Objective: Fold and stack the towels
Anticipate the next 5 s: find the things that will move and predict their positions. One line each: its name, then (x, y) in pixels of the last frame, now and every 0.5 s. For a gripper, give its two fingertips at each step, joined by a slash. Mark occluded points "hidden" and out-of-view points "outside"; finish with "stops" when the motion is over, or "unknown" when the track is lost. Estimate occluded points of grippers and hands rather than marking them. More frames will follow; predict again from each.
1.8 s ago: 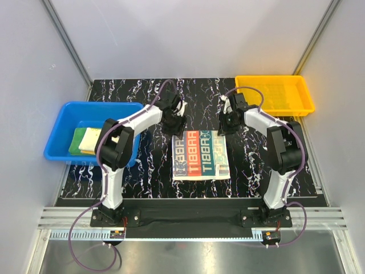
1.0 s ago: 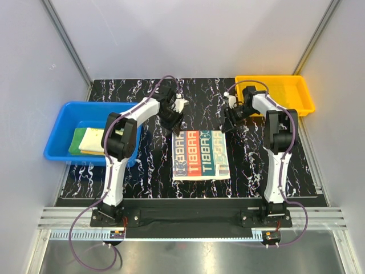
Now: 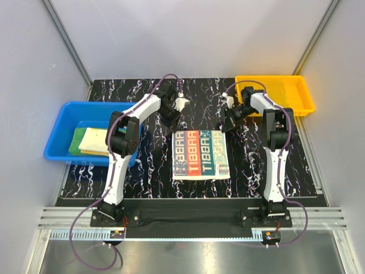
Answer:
striped lettered towel: (201, 155) (202, 143) (203, 144) (203, 148) (203, 152) (203, 154) stops
robot's left gripper: (175, 132)/(175, 132) (175, 122)/(175, 122) (177, 123)/(177, 123) (176, 133)/(176, 133) (176, 147)/(176, 147) (176, 155)/(176, 155) (174, 162)/(177, 164) (171, 161)/(178, 162) (170, 160)/(178, 161) (173, 161)/(180, 162) (176, 162)/(181, 162)
robot's right gripper: (223, 132)/(223, 132) (225, 119)/(225, 119) (230, 120)/(230, 120) (230, 134)/(230, 134) (232, 143)/(232, 143) (230, 150)/(230, 150) (227, 148)/(231, 145) (225, 152)/(225, 152) (227, 159)/(228, 159) (229, 158)/(231, 159) (230, 159)/(232, 160)

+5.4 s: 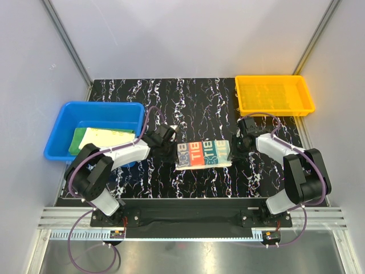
robot's left gripper: (179, 162)/(179, 162) (175, 162)/(175, 162) (170, 160)/(175, 160) (170, 162)/(175, 162) (173, 162)/(173, 162) (173, 160)/(173, 160) (169, 168)/(173, 168) (170, 155)/(177, 156) (170, 160)/(177, 160) (174, 160)/(180, 159) (178, 160)/(178, 160)
robot's right gripper: (229, 159)/(231, 159) (227, 159)/(230, 159) (225, 158)/(228, 159) (224, 161)/(227, 162) (226, 162)/(226, 162) (227, 158)/(227, 158) (227, 168)/(228, 168) (228, 155)/(228, 155) (225, 165)/(226, 165) (226, 165)/(227, 165) (227, 163)/(228, 163)

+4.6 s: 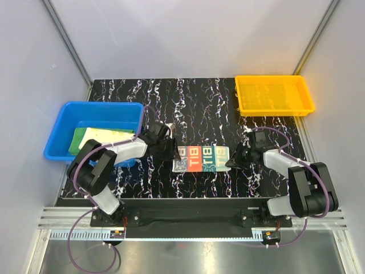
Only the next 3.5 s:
striped lettered towel: (201, 159) (194, 157) (174, 151) (142, 139) (121, 134) (112, 139) stops
robot's left gripper: (175, 160)/(180, 160) (176, 160)/(176, 160) (157, 145)/(157, 145) (121, 132)/(121, 132) (94, 130)/(94, 130) (87, 137)/(87, 137) (77, 123)/(97, 119) (139, 112)/(156, 114)
robot's right gripper: (227, 165)/(227, 165) (228, 161)/(228, 161) (227, 153)/(228, 153) (225, 153)/(226, 153) (223, 151)/(224, 152) (221, 149)/(222, 150) (217, 138)/(229, 143) (227, 115)/(242, 119)

